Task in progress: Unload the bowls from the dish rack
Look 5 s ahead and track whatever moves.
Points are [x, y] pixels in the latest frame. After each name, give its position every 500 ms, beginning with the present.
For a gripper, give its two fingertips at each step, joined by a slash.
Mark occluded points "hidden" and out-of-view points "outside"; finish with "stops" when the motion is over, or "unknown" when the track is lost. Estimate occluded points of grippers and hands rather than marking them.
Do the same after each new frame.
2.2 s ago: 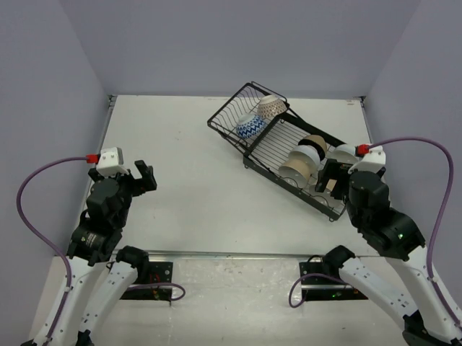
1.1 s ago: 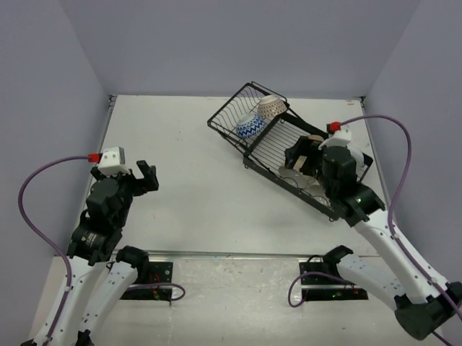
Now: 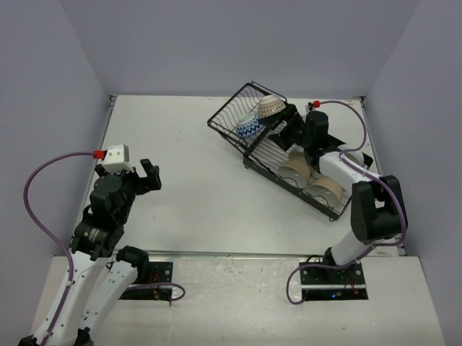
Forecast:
robot's right gripper: [260, 120]/[269, 135] [257, 122]/[265, 137] [257, 122]/[264, 137] [257, 121]/[264, 135] [256, 116]/[262, 129] stops

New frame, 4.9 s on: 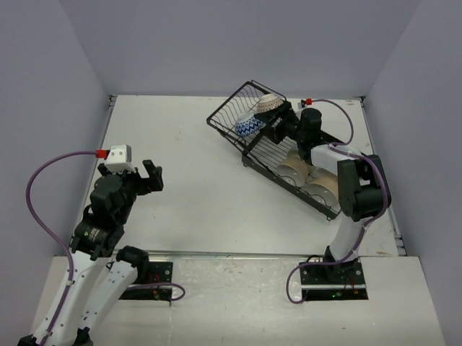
blue zigzag bowl with orange interior: [248, 125] [248, 125] [248, 125] [248, 125] [248, 125] [246, 124] [244, 123] [244, 122] [243, 120] stops
robot's right gripper: [255, 116]/[260, 129] [255, 116]/[260, 129] [255, 116]/[260, 129] [254, 115]/[260, 128] [254, 115]/[260, 128] [251, 114]/[257, 127] [250, 113]/[255, 127] [248, 113]/[252, 125] [247, 112]/[252, 124] [245, 111]/[250, 123] [242, 112]/[246, 122]

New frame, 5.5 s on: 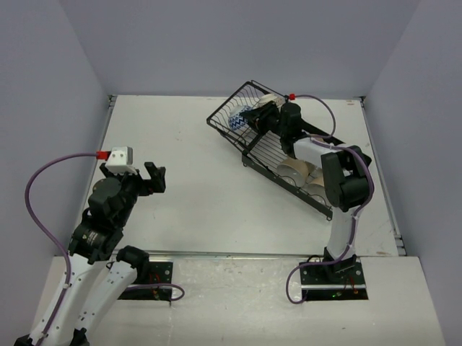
blue zigzag bowl with orange interior: [240, 118] [240, 117] [240, 118] [233, 120] [221, 127] [233, 177] [248, 209] [242, 218] stops
robot's left gripper: [135, 167]/[164, 167] [136, 167]/[164, 168] [136, 167]/[164, 168] [133, 168]/[162, 167] [123, 173]/[151, 165] [117, 175]/[145, 166] [117, 175]/[146, 166] [118, 175]/[146, 166] [119, 175]/[147, 166] [126, 174]/[154, 167] [129, 174]/[157, 168]
robot's right gripper: [242, 114]/[243, 119] [239, 111]/[239, 112] [237, 110]/[237, 110] [228, 112]/[228, 112] [215, 115]/[215, 115] [223, 188]/[224, 188] [238, 221]/[238, 221] [229, 235]/[237, 225] [224, 191]/[243, 179] [255, 107]/[272, 118] [272, 102]/[280, 120]

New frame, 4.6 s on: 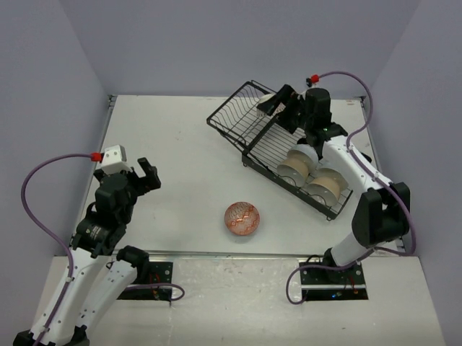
brown and white patterned bowl: [271, 106] [271, 106] [271, 106] [271, 106] [271, 106] [271, 106] [270, 106] [269, 106] [266, 105] [266, 104] [258, 102]
robot's right gripper: [259, 107]/[274, 119] [273, 101]/[281, 119] [277, 100]/[282, 118] [277, 102]/[281, 118] [276, 98]/[279, 114] [274, 98]/[277, 114] [273, 97]/[276, 110] [273, 97]/[275, 108] [272, 100]/[273, 105] [271, 97]/[271, 98] [265, 89]/[265, 90]

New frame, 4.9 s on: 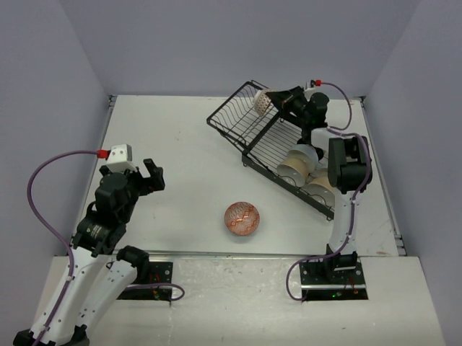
brown and white patterned bowl: [264, 102] [244, 102] [220, 119] [238, 190] [242, 212] hidden hidden hidden [243, 216] stops
robot's left gripper: [133, 172]/[161, 168] [132, 172]/[160, 168] [128, 172]/[156, 167] [125, 171]/[153, 163] [124, 173]/[151, 165] [125, 173]/[153, 166] [125, 173]/[153, 166] [126, 173]/[153, 166] [164, 171]/[186, 165] [257, 183]/[278, 175] [286, 174]/[302, 163]
robot's right gripper: [267, 93]/[267, 94] [261, 83]/[261, 84] [212, 131]/[213, 131] [233, 207]/[233, 206] [236, 225]/[236, 224] [235, 228]/[237, 226] [233, 233]/[239, 224] [234, 221]/[245, 206] [278, 182]/[308, 177] [319, 176]/[348, 182] [324, 180]/[351, 184]

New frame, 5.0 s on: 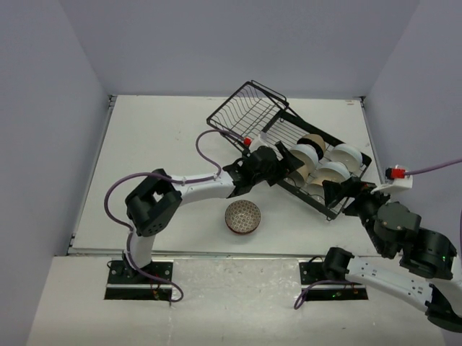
plain tan bowl: [293, 172] [293, 172] [295, 171] [295, 171] [294, 170] [292, 169] [292, 167] [289, 167] [289, 157] [254, 147] [217, 164]
robot's left gripper: [286, 174]/[302, 163] [290, 170]/[299, 163] [295, 166]/[298, 162] [298, 165]/[299, 164] [298, 166]/[299, 165] [296, 166]/[297, 166] [298, 164]/[299, 163] [295, 164]/[295, 164] [296, 157]/[297, 157] [261, 139]/[261, 139] [221, 160]/[222, 160]
robot's right gripper: [325, 180]/[352, 184] [323, 182]/[350, 183] [314, 183]/[342, 182] [314, 182]/[341, 181] [311, 184]/[339, 181] [311, 184]/[339, 181] [311, 184]/[339, 182] [311, 184]/[339, 181] [313, 182]/[341, 181] [297, 180]/[326, 177] [290, 179]/[320, 175]

